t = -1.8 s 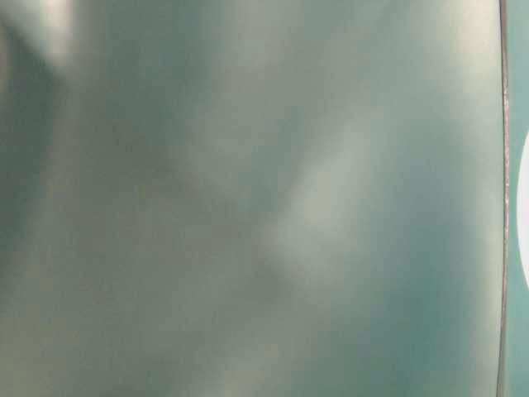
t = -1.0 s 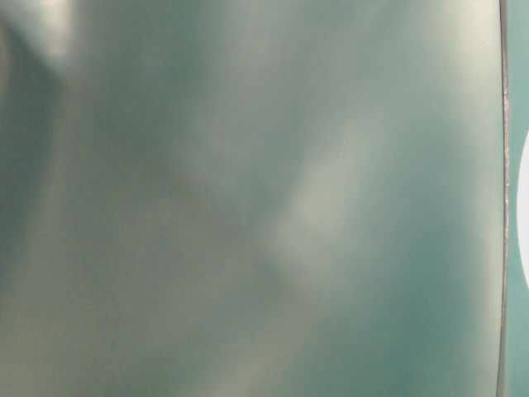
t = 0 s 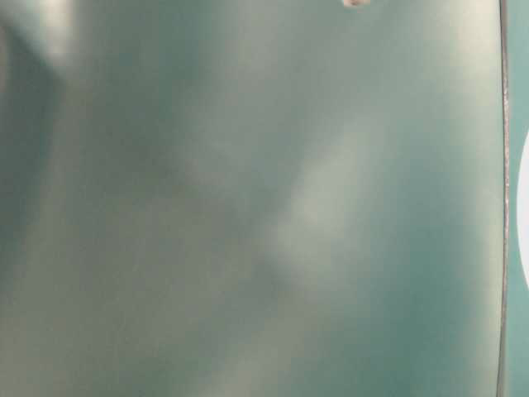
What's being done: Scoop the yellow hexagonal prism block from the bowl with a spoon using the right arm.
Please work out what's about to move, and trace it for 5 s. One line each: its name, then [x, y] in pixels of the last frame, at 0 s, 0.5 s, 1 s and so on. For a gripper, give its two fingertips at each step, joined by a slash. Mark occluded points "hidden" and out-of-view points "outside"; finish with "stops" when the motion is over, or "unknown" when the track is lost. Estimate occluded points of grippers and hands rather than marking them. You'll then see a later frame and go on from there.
red plastic spoon: hidden hidden hidden hidden hidden hidden hidden hidden hidden [522, 60] [511, 74]

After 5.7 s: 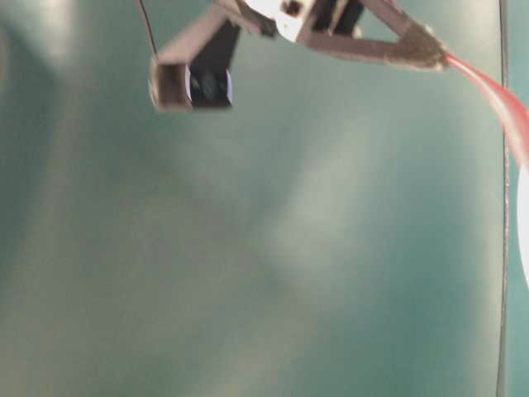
red plastic spoon: [494, 94] [505, 97] [515, 100] [526, 103] [525, 148] [506, 165] [488, 181] [502, 144] [515, 107] [521, 115] [525, 132]
robot's right gripper: [426, 55]/[440, 63] [459, 94]/[464, 94] [486, 100]/[486, 100] [515, 110]/[512, 108] [514, 167]/[510, 160] [484, 210]/[481, 200] [428, 168]/[433, 161] [441, 108]/[445, 105] [490, 103]/[487, 100] [511, 121]/[505, 116] [515, 148]/[508, 141]

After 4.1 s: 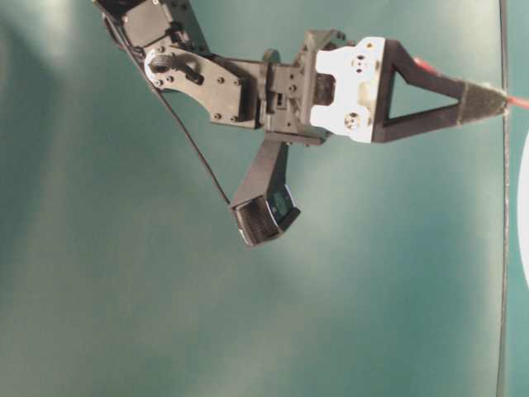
red plastic spoon: [517, 102] [522, 118] [526, 134] [526, 166] [518, 189] [505, 206] [477, 221] [378, 230] [325, 188] [344, 180] [346, 179]
yellow hexagonal prism block: hidden hidden hidden hidden hidden hidden [505, 295] [375, 276] [319, 221] [339, 212] [341, 211]
robot's right gripper: [494, 109]/[490, 105] [512, 123]/[506, 118] [516, 151]/[509, 144] [514, 184]/[508, 173] [503, 207]/[498, 194] [491, 217]/[487, 203] [441, 217]/[442, 205] [331, 187]/[340, 181] [279, 139]/[293, 138] [297, 129]/[310, 129] [300, 128]/[313, 128]

